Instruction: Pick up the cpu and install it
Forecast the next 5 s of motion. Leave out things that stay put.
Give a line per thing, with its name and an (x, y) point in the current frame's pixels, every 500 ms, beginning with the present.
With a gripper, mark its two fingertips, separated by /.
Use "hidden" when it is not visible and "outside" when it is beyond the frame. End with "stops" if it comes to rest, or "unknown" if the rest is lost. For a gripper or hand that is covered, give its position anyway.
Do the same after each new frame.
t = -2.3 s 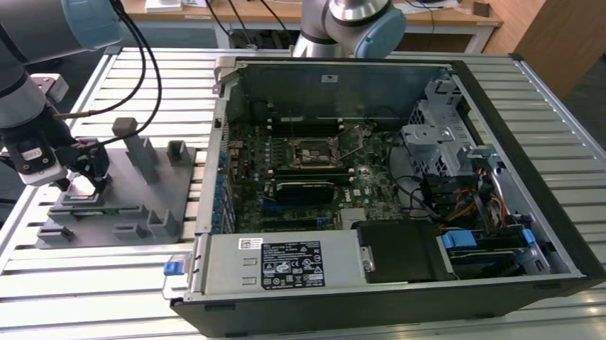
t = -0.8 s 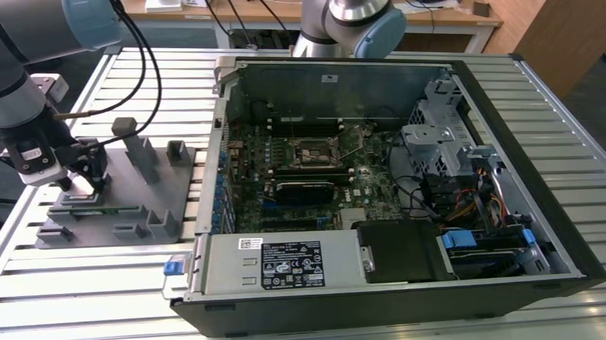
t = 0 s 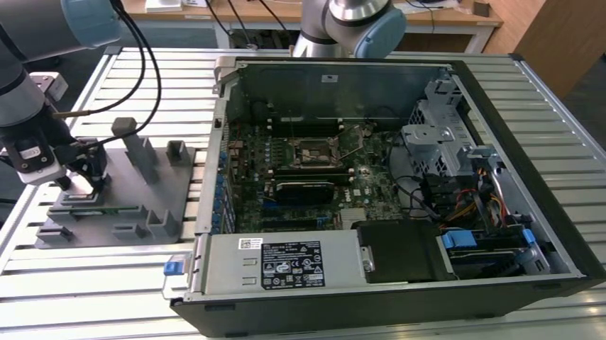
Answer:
silver square CPU: (82, 188) (82, 188) (82, 188) (82, 188) (81, 187) (79, 185) (77, 184) (76, 183) (74, 180) (72, 178) (70, 177)

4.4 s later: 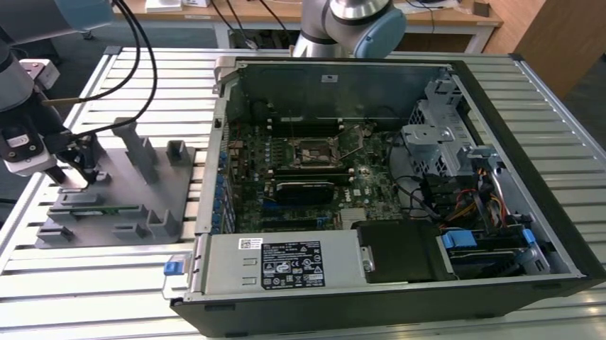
silver square CPU: (72, 178) (71, 177) (69, 176) (68, 174) (67, 173) (65, 172) (64, 170) (63, 169) (62, 167) stops
gripper: (94, 185)/(67, 186) (93, 184)/(66, 185) (91, 183)/(64, 183) (90, 181)/(63, 182) (89, 180)/(62, 181) (88, 179)/(61, 179) (87, 178)/(60, 178) (86, 177)/(59, 177) (85, 176)/(57, 176) stops

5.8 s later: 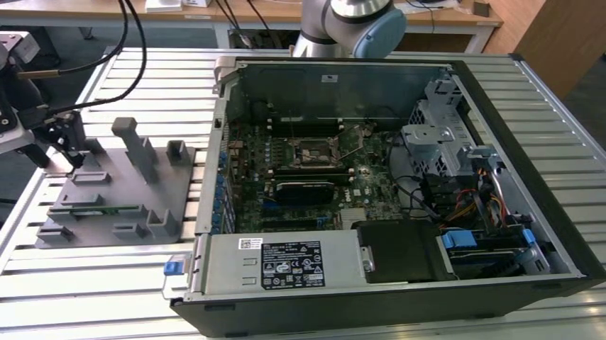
silver square CPU: (57, 162) (56, 161) (54, 160) (52, 158) (51, 156) (49, 155) (47, 152) (45, 150) (43, 147) (41, 144) (38, 142)
gripper: (80, 171)/(52, 171) (79, 169)/(51, 170) (78, 168)/(49, 169) (77, 167)/(48, 167) (75, 164)/(46, 165) (72, 162)/(43, 162) (70, 159)/(41, 160) (68, 157)/(39, 157) (67, 154)/(37, 155) (65, 152)/(35, 153) (63, 150)/(33, 151)

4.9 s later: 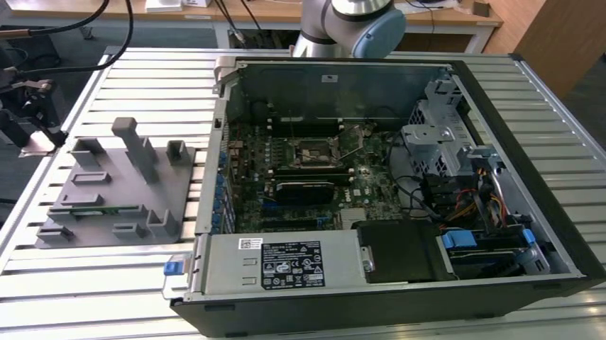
silver square CPU: (39, 143) (36, 141) (33, 138) (30, 136) (27, 133) (24, 129) (21, 126) (18, 121) (14, 116) (11, 112) (8, 108)
gripper: (64, 150)/(33, 151) (62, 148)/(31, 149) (60, 146)/(29, 147) (58, 143)/(27, 144) (55, 140)/(24, 141) (53, 137)/(21, 138) (50, 133)/(18, 134) (47, 129)/(15, 130) (44, 125)/(12, 126) (41, 121)/(8, 122) (38, 117)/(5, 118)

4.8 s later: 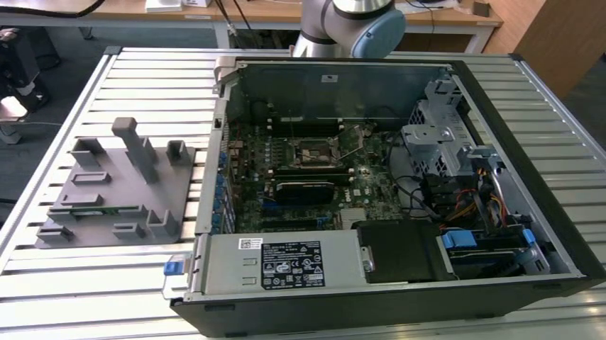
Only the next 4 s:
silver square CPU: (9, 110) (7, 105) (4, 101) (2, 97) (1, 93) (1, 89) hidden hidden hidden
gripper: (40, 118)/(6, 119) (37, 114)/(3, 116) (34, 111)/outside (31, 106)/outside (27, 102)/outside (24, 97)/outside (20, 92)/outside (16, 86)/outside (10, 79)/outside

